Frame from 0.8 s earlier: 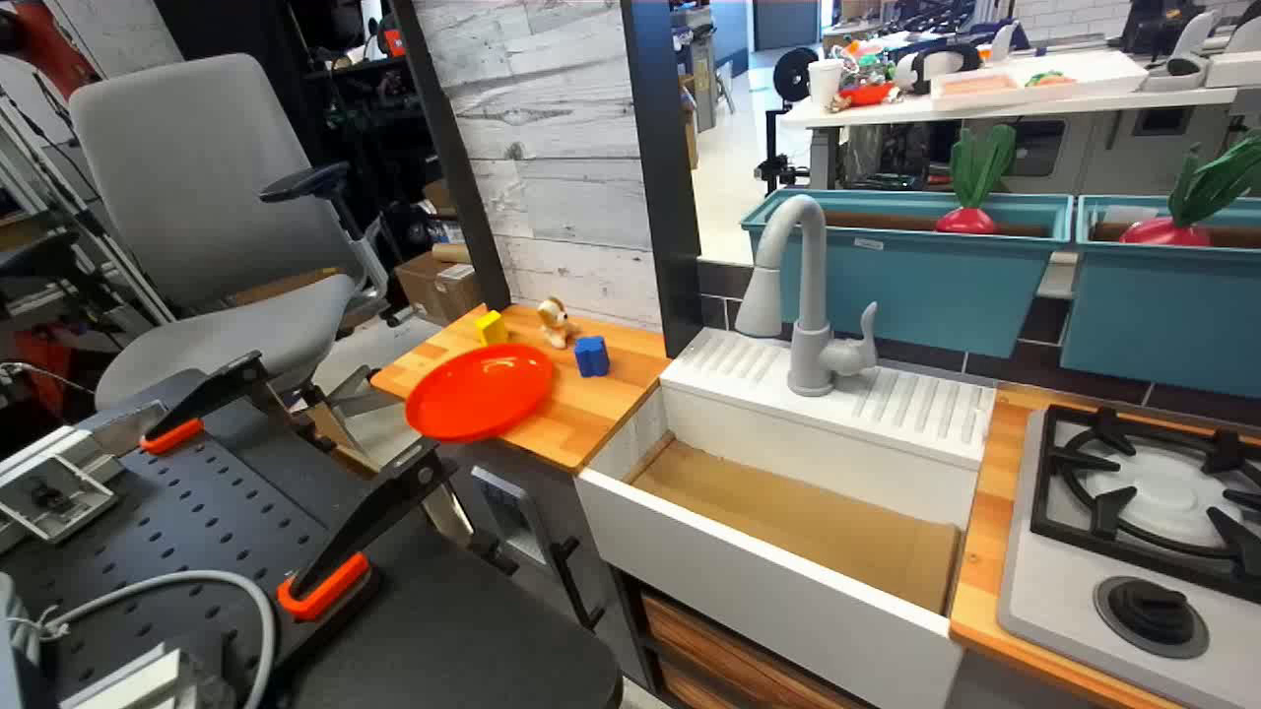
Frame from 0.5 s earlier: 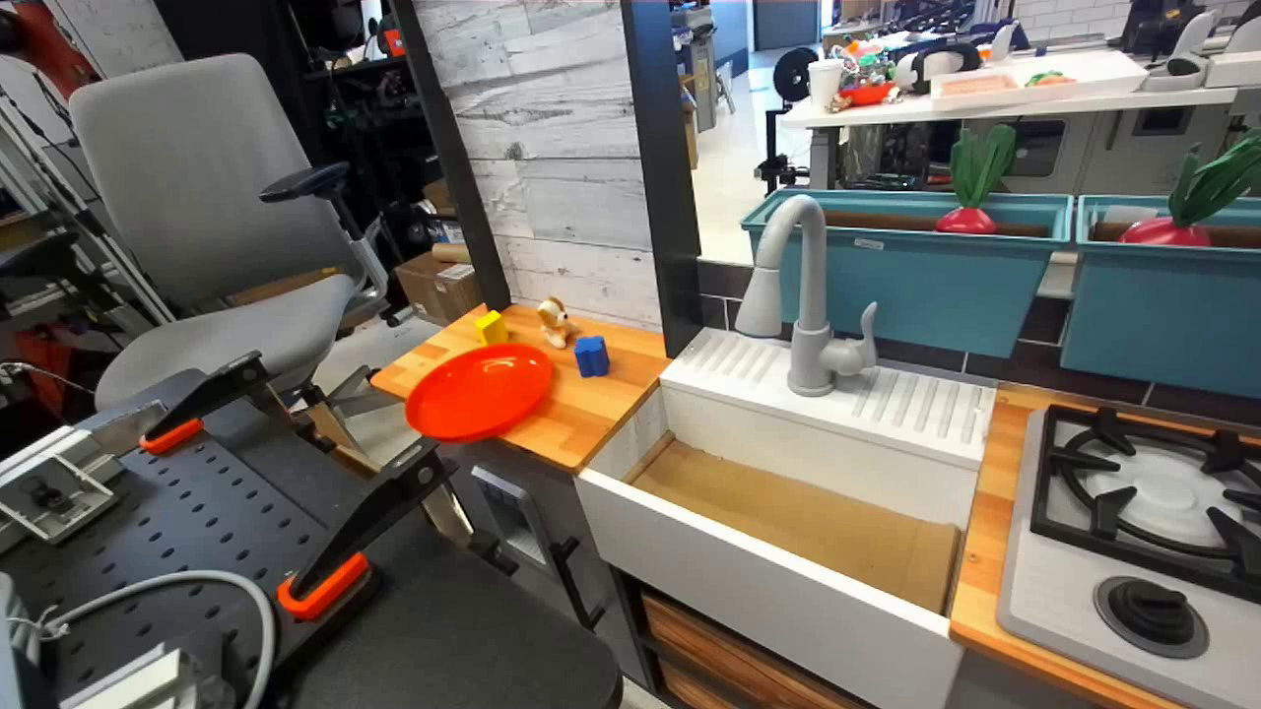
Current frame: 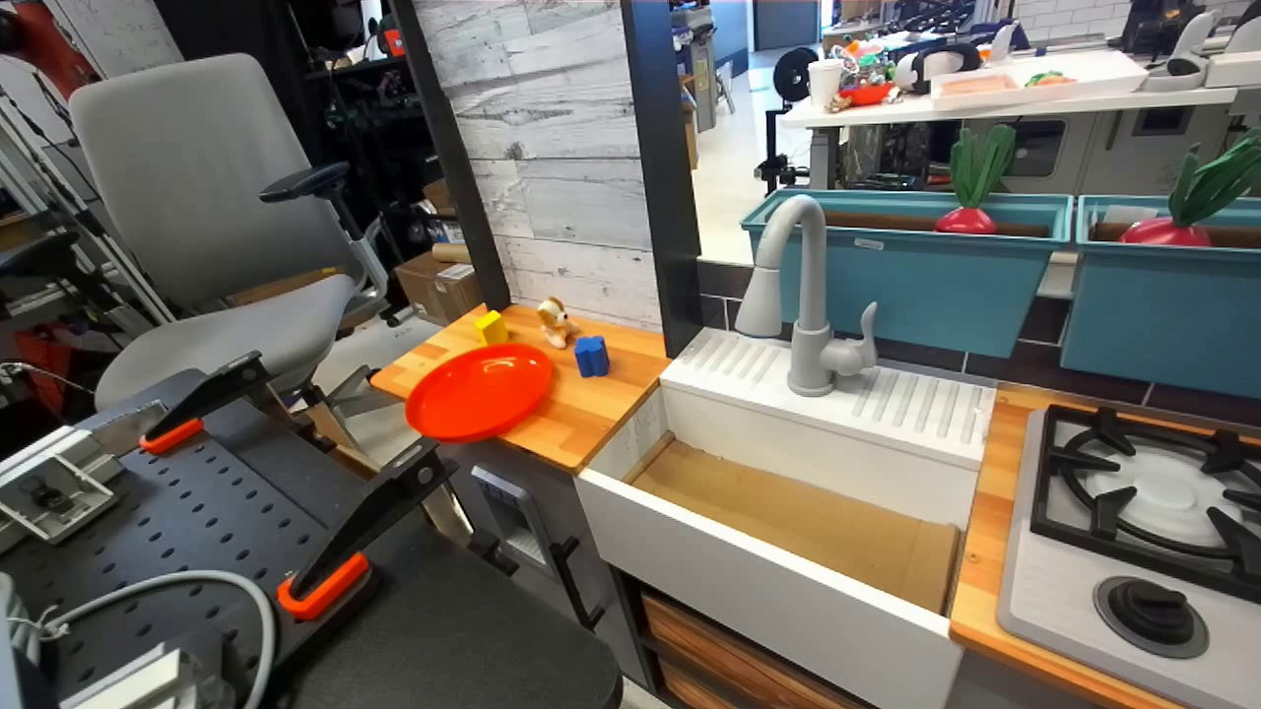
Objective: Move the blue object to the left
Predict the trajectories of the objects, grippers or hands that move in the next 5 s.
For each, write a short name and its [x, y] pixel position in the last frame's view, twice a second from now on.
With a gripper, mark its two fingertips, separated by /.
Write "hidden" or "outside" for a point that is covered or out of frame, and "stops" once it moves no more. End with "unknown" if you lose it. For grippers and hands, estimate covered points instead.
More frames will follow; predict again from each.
gripper: outside outside outside outside [395, 145]/[343, 139] [532, 258]/[486, 232] [604, 336]/[563, 303] [606, 358]/[567, 328] [611, 351]/[594, 339] [620, 348]/[612, 343] [624, 356]/[593, 336]

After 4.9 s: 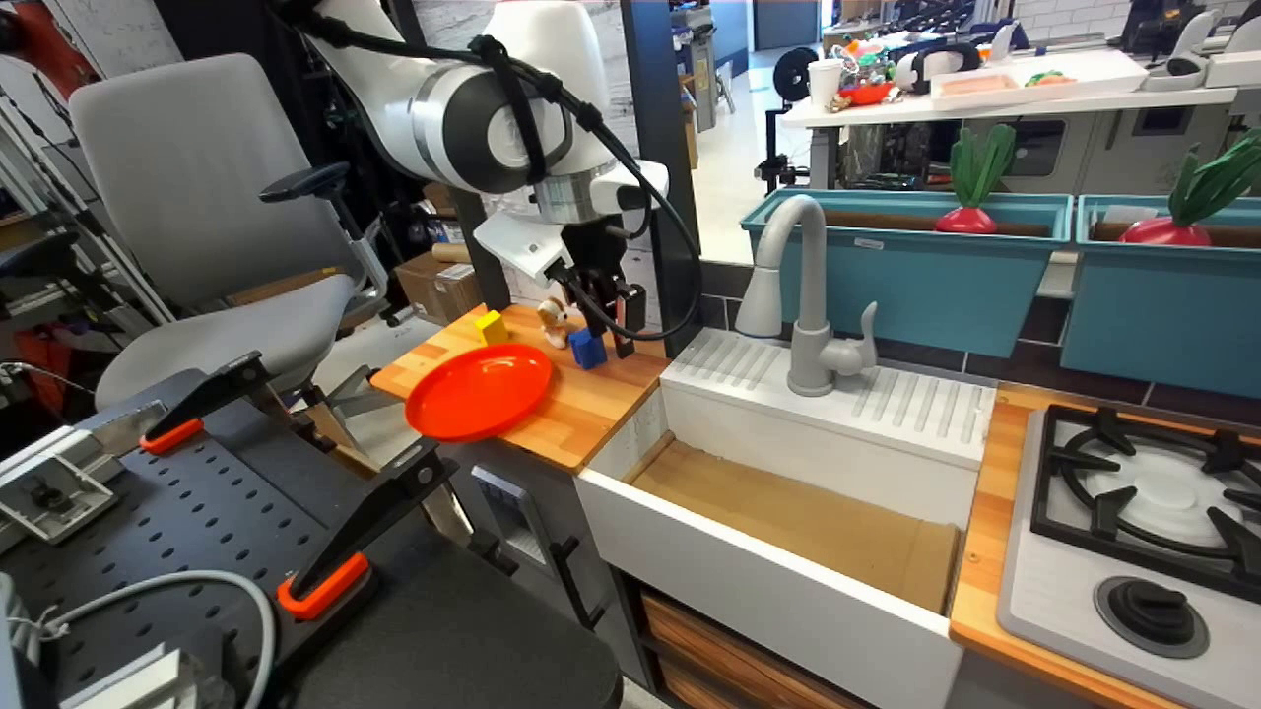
blue block: [587, 349] [580, 347] [575, 347] [575, 347] [577, 347] [574, 345] [538, 326] [498, 311] [479, 316] [461, 320] [464, 333]
small toy dog: [554, 323] [554, 323] [554, 323] [554, 323] [554, 323] [553, 323] [540, 326] [528, 329] stops
gripper: [625, 354]/[600, 338] [611, 357]/[570, 330] [595, 349]/[554, 323] [598, 348]/[557, 322] [596, 350]/[567, 332] [591, 350]/[572, 339] [556, 330]/[538, 319] [491, 304]/[471, 295] [469, 306]/[449, 297] [468, 322]/[448, 314] [485, 333]/[464, 325]

